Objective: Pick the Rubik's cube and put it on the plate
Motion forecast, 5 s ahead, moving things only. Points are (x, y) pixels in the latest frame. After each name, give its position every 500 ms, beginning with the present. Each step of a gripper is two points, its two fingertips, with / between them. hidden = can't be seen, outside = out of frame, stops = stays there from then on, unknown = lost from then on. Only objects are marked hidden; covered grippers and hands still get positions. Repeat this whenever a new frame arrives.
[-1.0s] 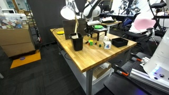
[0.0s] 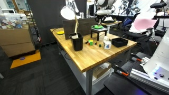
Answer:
small Rubik's cube: (99, 24) (102, 23) (105, 23) (104, 21) (101, 19) (100, 18) (102, 21) (101, 23) (100, 23) (100, 26) (100, 26)
gripper: (100, 25)/(98, 25) (107, 23)/(105, 23) (107, 23)/(104, 23) (106, 21)/(103, 21) (103, 18)/(101, 18) (101, 18)/(99, 18) (103, 22)/(101, 21) (103, 24)/(101, 23) (102, 24)/(100, 23) (102, 24)/(99, 23) (103, 23)/(98, 22)

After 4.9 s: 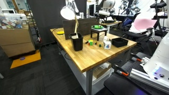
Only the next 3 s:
gripper: (103, 23)/(98, 22) (103, 23)/(97, 22) (104, 23)/(99, 22) (107, 24)/(101, 23) stops

